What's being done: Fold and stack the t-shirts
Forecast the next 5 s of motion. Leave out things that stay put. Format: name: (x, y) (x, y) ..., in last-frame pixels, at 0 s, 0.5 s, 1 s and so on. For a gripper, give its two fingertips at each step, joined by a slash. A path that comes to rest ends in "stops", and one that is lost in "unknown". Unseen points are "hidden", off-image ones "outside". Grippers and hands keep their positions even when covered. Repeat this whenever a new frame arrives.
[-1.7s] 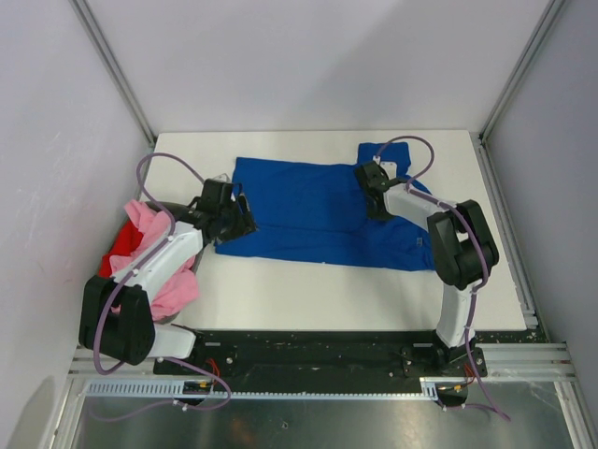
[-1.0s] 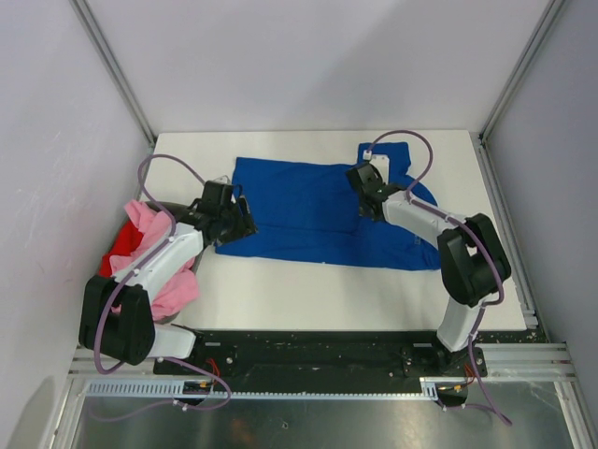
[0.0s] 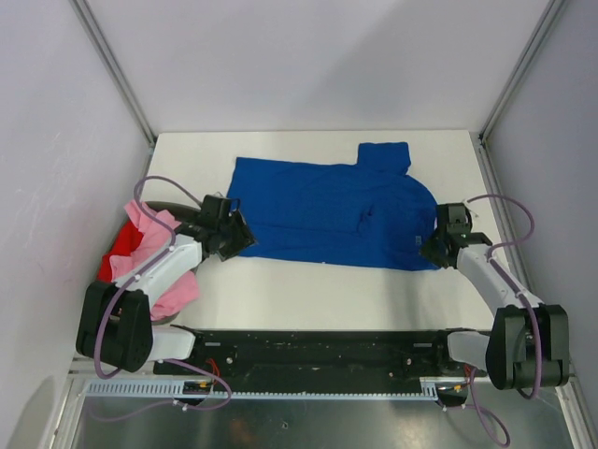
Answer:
blue t-shirt: (334, 212) (334, 212) (334, 212) (334, 212) (337, 212) (344, 216) (349, 218) (349, 218) (348, 220) (345, 234) (343, 235)
robot's left gripper: (240, 251)/(255, 242) (239, 252)/(255, 242) (239, 251)/(254, 241) (238, 251)/(252, 241) (236, 255)/(251, 244) (235, 260)/(249, 249) (227, 263)/(240, 253) (228, 262)/(237, 255) (235, 262)/(235, 262) (226, 275)/(226, 275) (225, 242)/(242, 231)
robot's right gripper: (423, 254)/(428, 257) (439, 259)/(445, 266) (438, 268)/(443, 275) (438, 261)/(442, 269) (447, 263)/(447, 263) (462, 273)/(465, 277) (450, 247)/(458, 254) (431, 254)/(440, 260) (436, 261)/(444, 269) (432, 281)/(439, 290) (427, 240)/(437, 249)

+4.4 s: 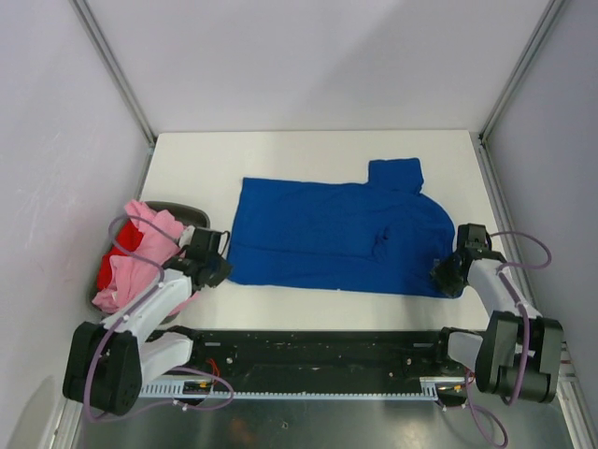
robot's left gripper: (227, 273)/(227, 273) (224, 252)/(240, 242) (245, 184)/(258, 179) (245, 183)/(254, 179) (241, 184)/(248, 180) (243, 181)/(248, 178) (244, 179)/(244, 179) (243, 179)/(243, 179) stops
robot's right gripper: (432, 280)/(440, 288) (428, 247)/(437, 256) (415, 208)/(426, 215) (410, 198)/(421, 205) (408, 198)/(419, 204) (412, 198)/(422, 205) (414, 180)/(424, 187) (417, 153)/(426, 158) (410, 159)/(419, 165) (405, 163)/(405, 163) (414, 147)/(414, 147)

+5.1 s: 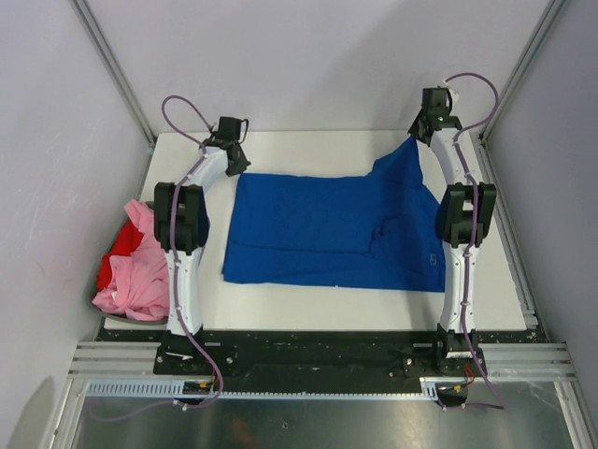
blue t-shirt: (341, 228) (342, 229) (342, 233) (341, 238) stops
robot's left gripper: (240, 172)/(240, 172) (236, 172)/(236, 172) (234, 195)/(234, 195) (233, 203)/(233, 203) (232, 217)/(232, 217) (231, 218)/(231, 218) (229, 220)/(229, 220) (229, 227)/(229, 227) (229, 232)/(230, 232) (226, 230)/(237, 224) (238, 231)/(248, 226)
robot's right gripper: (417, 136)/(417, 136) (419, 133)/(419, 133) (424, 179)/(424, 179) (430, 192)/(430, 192) (427, 220)/(427, 220) (433, 213)/(433, 213) (439, 216)/(439, 216) (435, 243)/(435, 243) (439, 240)/(439, 240) (426, 242)/(433, 246) (391, 226)/(391, 226)

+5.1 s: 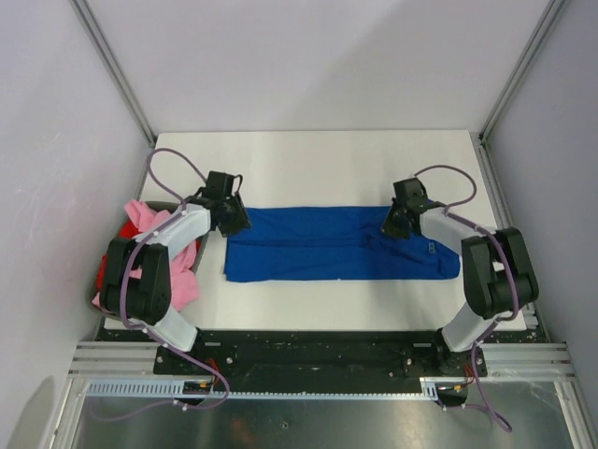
robot's left gripper: (240, 231)/(249, 227) (241, 231)/(251, 228) (242, 232)/(252, 228) (244, 232)/(253, 228) (244, 232)/(253, 228) (245, 232)/(254, 228) (251, 234)/(263, 230) (331, 227)/(344, 228) (363, 243)/(376, 246) (368, 249)/(381, 253) (370, 263)/(380, 268)
robot's right gripper: (384, 232)/(384, 232) (377, 233)/(379, 234) (389, 215)/(396, 218) (386, 224)/(393, 227) (385, 228)/(385, 228) (369, 241)/(369, 241) (364, 246)/(373, 249) (413, 229)/(420, 234) (415, 233)/(422, 237) stops

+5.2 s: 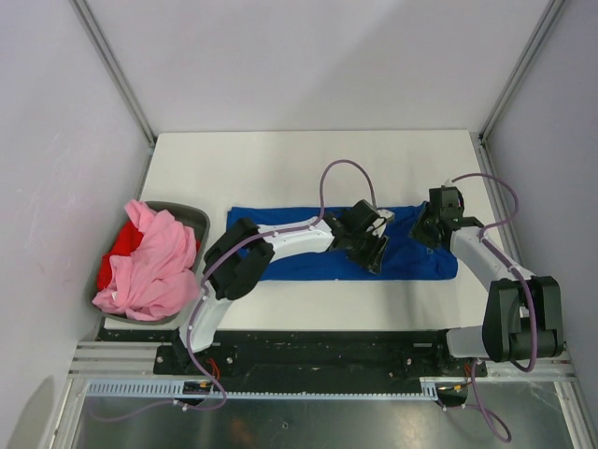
robot's left gripper: (369, 267)/(379, 272) (369, 268)/(379, 274) (369, 268)/(379, 274) (368, 267)/(378, 273) (349, 234)/(359, 237) (327, 212)/(338, 212) (323, 216)/(334, 215) stops
robot's right gripper: (411, 235)/(417, 239) (403, 242)/(410, 245) (413, 257)/(420, 260) (415, 249)/(422, 254) (426, 217)/(431, 223) (423, 200)/(430, 205) (426, 202)/(429, 204) (425, 200)/(430, 204) (427, 208)/(428, 208) (443, 205)/(443, 205) (441, 214)/(447, 219)

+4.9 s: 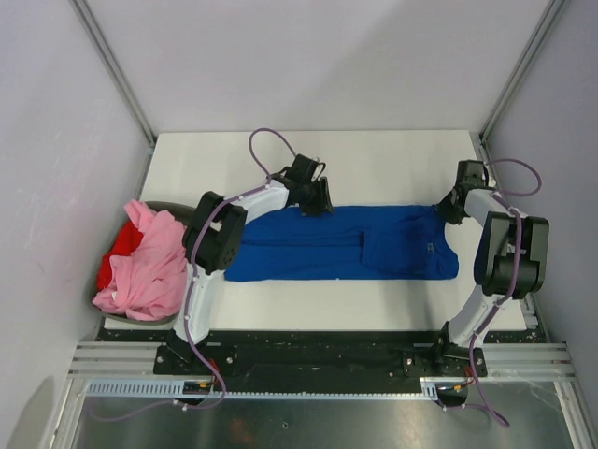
blue t-shirt: (339, 243) (339, 243) (339, 243) (339, 243) (339, 243) (339, 243) (339, 243) (339, 229) (341, 212) (343, 215) (358, 226)
robot's left gripper: (321, 215)/(332, 212) (321, 215)/(332, 212) (321, 214)/(332, 212) (313, 203)/(324, 201) (298, 221)/(310, 219) (292, 226)/(305, 225) (285, 243)/(297, 242) (285, 249)/(297, 249) (290, 268)/(301, 270) (307, 277)/(318, 281) (342, 300)/(353, 306)
robot's right gripper: (441, 214)/(446, 218) (439, 202)/(443, 206) (423, 230)/(426, 233) (422, 225)/(426, 230) (417, 268)/(418, 269) (414, 269)/(414, 270) (414, 271)/(415, 273) (424, 231)/(425, 232) (411, 175)/(413, 176) (405, 169)/(414, 173) (417, 152)/(430, 159)

